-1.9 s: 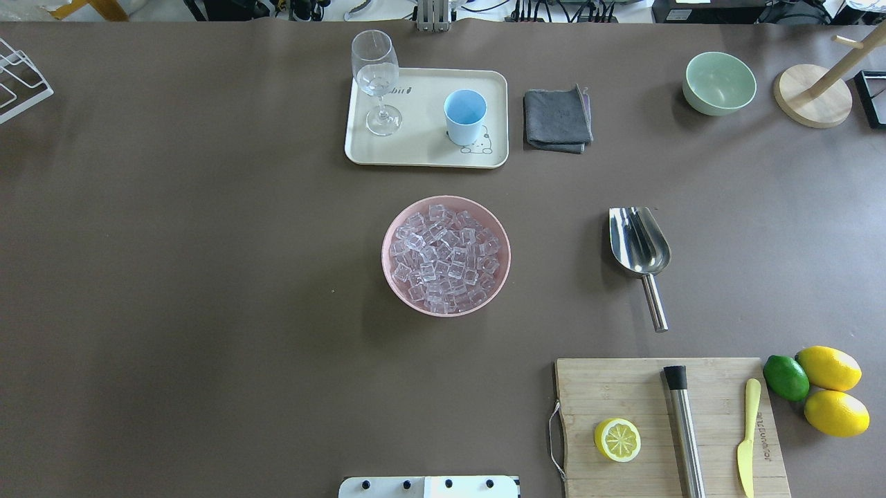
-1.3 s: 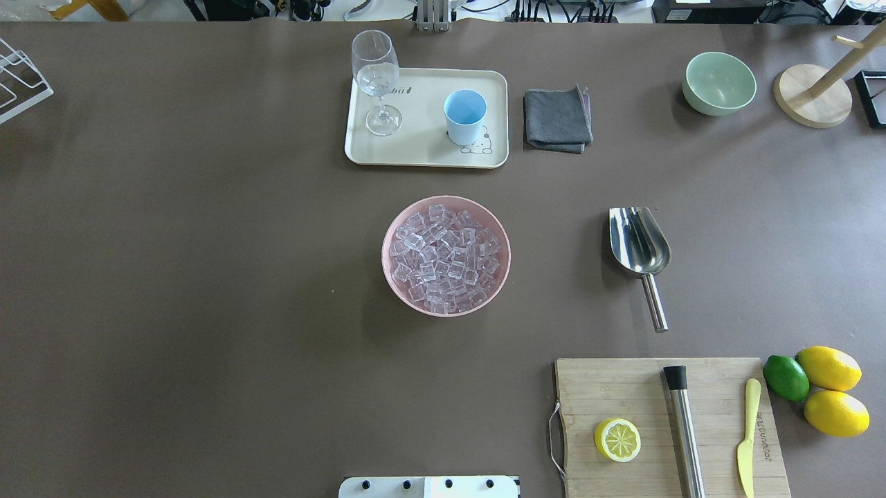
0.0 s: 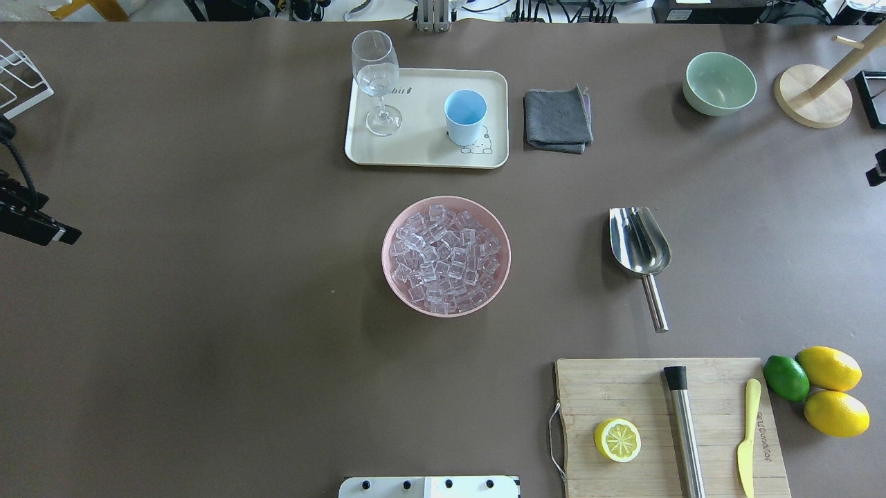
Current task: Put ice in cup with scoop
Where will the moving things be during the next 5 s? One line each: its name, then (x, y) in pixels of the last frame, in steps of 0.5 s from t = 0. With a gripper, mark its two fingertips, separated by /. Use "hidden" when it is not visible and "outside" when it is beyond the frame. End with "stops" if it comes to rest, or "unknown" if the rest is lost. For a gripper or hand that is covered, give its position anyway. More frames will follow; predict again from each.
metal scoop: (642, 256) (642, 256) (642, 256) (642, 256) (642, 256) (642, 256) (642, 256) (642, 256) (644, 253) (649, 242) (654, 231)
robot's left gripper: (48, 205)/(76, 235) (138, 227)/(150, 268) (198, 256)/(200, 303) (233, 265)/(236, 310) (261, 253)/(265, 297) (300, 247)/(305, 294) (306, 240)/(310, 285) (308, 231)/(310, 278) (317, 221)/(317, 270) (322, 212)/(320, 263) (326, 213)/(325, 265)
robot's right gripper: (877, 182)/outside (752, 206)/(811, 207) (663, 264)/(718, 265) (621, 311)/(673, 311) (624, 326)/(675, 323) (631, 330)/(682, 325) (632, 329)/(679, 325) (633, 328)/(677, 324) (640, 325)/(672, 322) (651, 323)/(662, 322) (659, 301)/(671, 300)

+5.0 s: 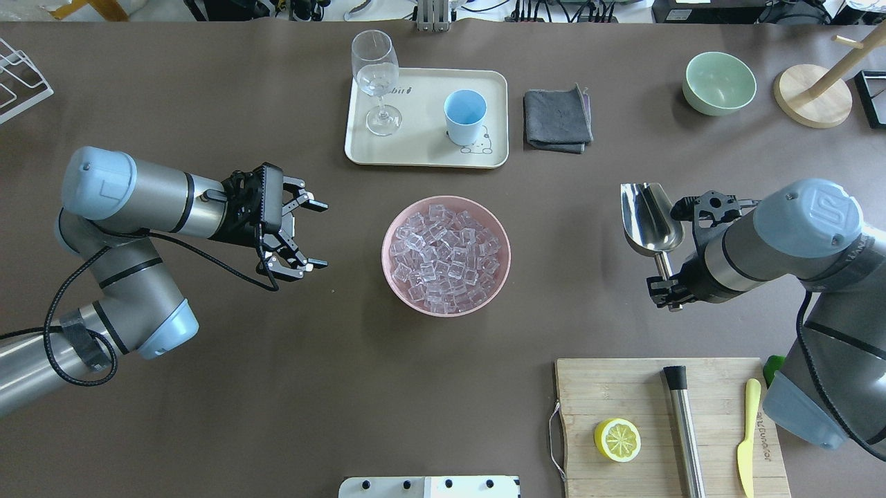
metal scoop: (653, 232) (664, 213) (674, 194) (666, 193) (630, 206) (563, 249) hidden hidden hidden hidden hidden
robot's left gripper: (324, 213)/(323, 264) (345, 225)/(343, 274) (356, 244)/(354, 293) (373, 251)/(371, 301) stops
robot's right gripper: (657, 305)/(669, 304) (702, 258)/(715, 255) (723, 249)/(735, 243) (732, 263)/(744, 255) (703, 267)/(714, 257) (645, 296)/(653, 284) (617, 311)/(626, 298) (597, 294)/(606, 281) (579, 299)/(588, 286) (565, 307)/(573, 294) (551, 303)/(558, 291)

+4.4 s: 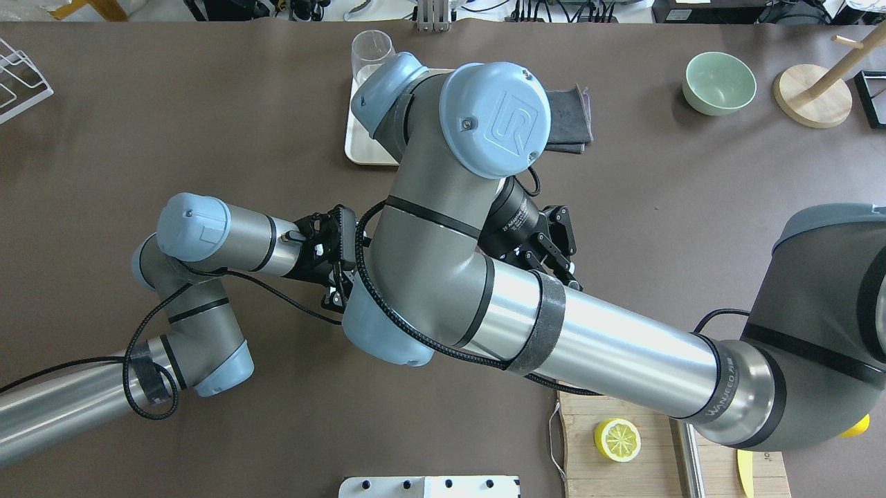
single clear ice cube: hidden hidden hidden (419, 278) (418, 279) (414, 281) (411, 280) (409, 280) (408, 284) (407, 288) (404, 292)
robot's right gripper: (568, 307)/(576, 294) (554, 304)/(561, 292) (545, 298)/(551, 286) (556, 298)/(561, 286) (565, 306)/(569, 294) (560, 305)/(563, 293) (555, 303)/(558, 292) (554, 303)/(557, 291) (552, 303)/(554, 291) (546, 303)/(548, 292) (543, 307)/(545, 295)

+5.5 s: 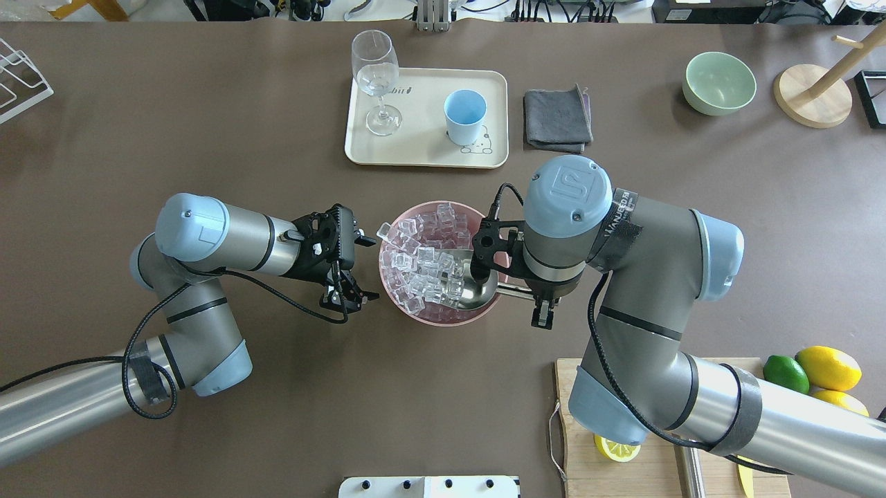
metal scoop: (461, 281) (460, 283) (460, 284) (461, 279) (464, 269) (473, 242) (480, 214) (487, 196) (502, 177) (513, 155) (513, 125)
single clear ice cube: (401, 295) (397, 298) (392, 305) (380, 343) (370, 371) stops
small heap of clear ice cubes: (431, 277) (437, 281) (439, 283) (440, 277) (444, 266) (452, 237) (462, 206) (473, 187) (492, 169) (505, 147) (506, 116)
robot's left gripper: (372, 247)/(374, 296) (372, 247)/(374, 296) (370, 247)/(372, 296) (368, 244)/(370, 293) (365, 239)/(367, 288) (359, 231)/(361, 281) (347, 225)/(350, 274) (329, 220)/(331, 269) (324, 219)/(325, 268) (285, 197)/(289, 244) (185, 150)/(199, 190)
robot's right gripper: (542, 310)/(544, 298) (542, 311)/(544, 299) (541, 315)/(543, 303) (540, 314)/(541, 302) (545, 300)/(546, 288) (553, 280)/(555, 268) (553, 261)/(556, 249) (549, 252)/(553, 241) (566, 240)/(572, 230) (576, 229)/(585, 221) (554, 197)/(565, 192)

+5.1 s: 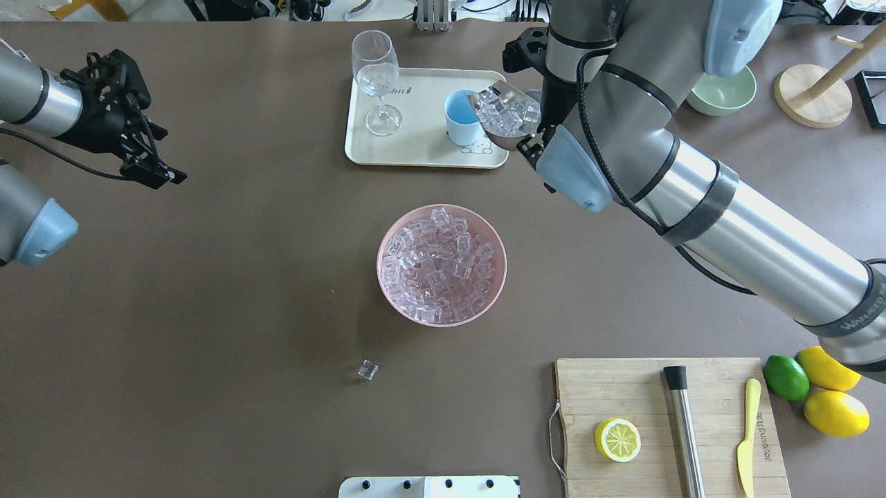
metal scoop: (514, 120) (502, 121) (491, 121) (483, 123) (478, 127) (474, 131) (473, 131) (473, 131) (472, 131) (483, 132) (556, 133)
small heap of clear ice cubes: (507, 111) (493, 108) (480, 106) (471, 105) hidden hidden hidden hidden hidden (462, 102) (462, 102)
robot's left gripper: (167, 141)/(184, 180) (30, 132)/(63, 163) outside outside outside outside outside stops
robot's right gripper: (550, 190)/(562, 185) (528, 173)/(541, 170) (516, 178)/(529, 176) (503, 177)/(516, 175) (498, 181)/(512, 180) (490, 185)/(504, 184) (489, 186)/(503, 185) (489, 185)/(503, 185) (486, 185)/(500, 185) (486, 185)/(500, 185) (516, 193)/(530, 192)

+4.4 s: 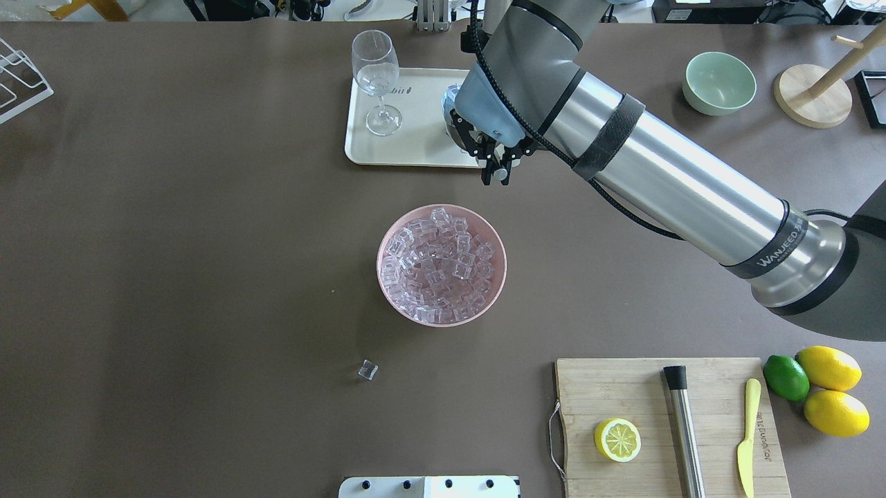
metal scoop: (471, 131) (544, 133) (617, 135) (683, 144) (697, 174) (677, 205) (665, 229) (656, 248) (647, 256) stops
robot's right gripper: (486, 185)/(500, 185) (505, 192)/(519, 192) (609, 199)/(623, 196) (708, 228)/(722, 226) (703, 255)/(717, 255) (679, 278)/(692, 279) (678, 302)/(691, 302) (660, 318)/(672, 318) (647, 327)/(659, 328) (645, 329)/(658, 330) (638, 326)/(655, 326)

